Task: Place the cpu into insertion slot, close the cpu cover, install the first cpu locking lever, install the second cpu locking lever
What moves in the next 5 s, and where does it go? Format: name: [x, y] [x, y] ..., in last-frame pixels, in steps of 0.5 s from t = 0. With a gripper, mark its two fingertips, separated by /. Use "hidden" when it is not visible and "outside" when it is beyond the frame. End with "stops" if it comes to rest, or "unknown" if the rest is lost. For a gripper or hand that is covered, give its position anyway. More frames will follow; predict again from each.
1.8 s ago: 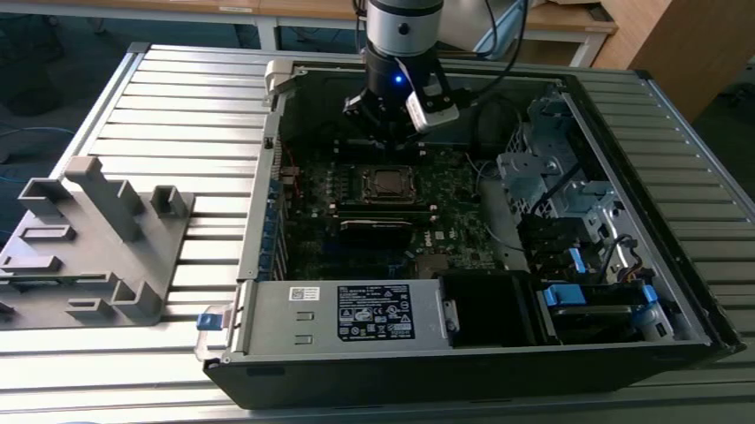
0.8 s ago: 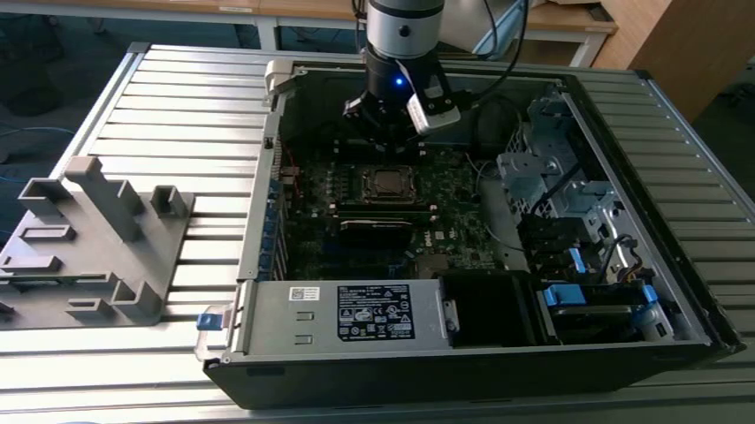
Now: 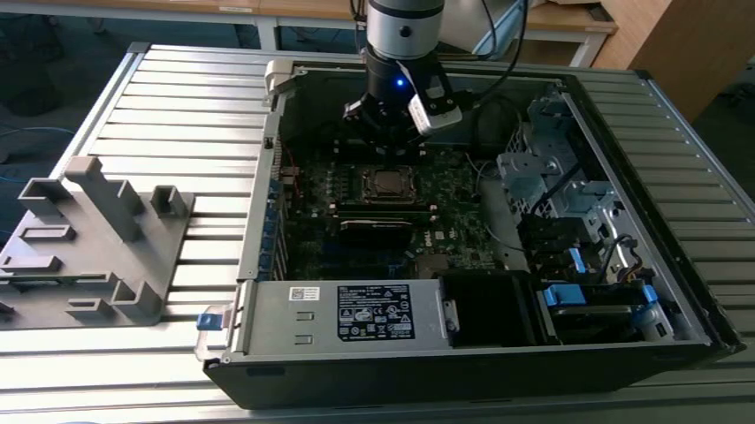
gripper: [392, 165]/[391, 165] [392, 167]/[392, 167] [392, 168]/[392, 168] [392, 168]/[392, 168] [392, 169]/[392, 169] [392, 173]/[392, 173] [392, 177]/[392, 177] [390, 181]/[389, 181] [388, 184]/[387, 184] stops

